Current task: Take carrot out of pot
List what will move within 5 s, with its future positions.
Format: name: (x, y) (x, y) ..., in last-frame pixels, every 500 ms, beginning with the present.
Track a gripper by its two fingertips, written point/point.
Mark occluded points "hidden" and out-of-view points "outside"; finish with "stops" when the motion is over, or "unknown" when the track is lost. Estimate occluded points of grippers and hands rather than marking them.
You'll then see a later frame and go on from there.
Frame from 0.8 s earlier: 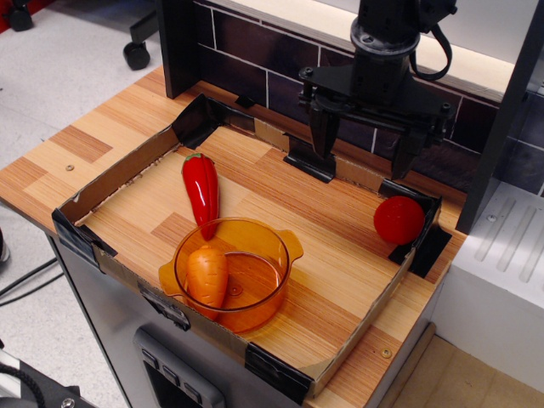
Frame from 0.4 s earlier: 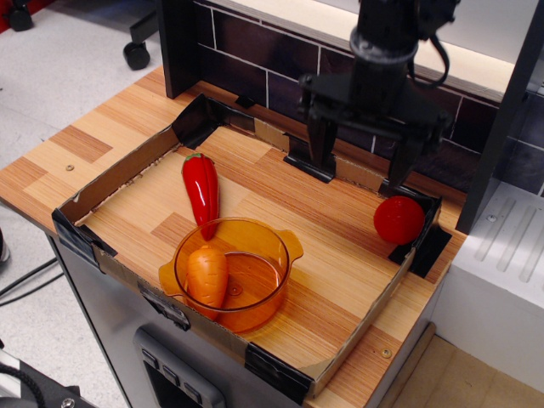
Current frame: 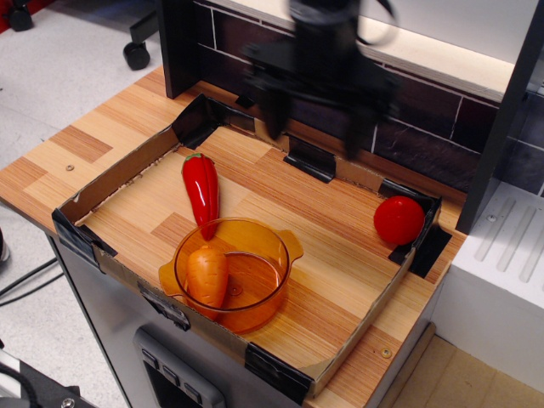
orange toy carrot: (207, 280) (207, 280) (207, 280) (207, 280) (214, 282) (218, 284) (220, 286) (230, 218) (259, 140) (303, 154) (328, 195)
black robot gripper: (275, 139)/(352, 159) (200, 182)/(275, 200) (159, 221)/(233, 239) (168, 254)/(243, 273) (182, 271)/(255, 289) (188, 281)/(258, 298) (193, 287)/(251, 303) (203, 225)/(261, 233) (230, 150)/(290, 152) (275, 163)/(329, 172) (300, 202)/(352, 211)

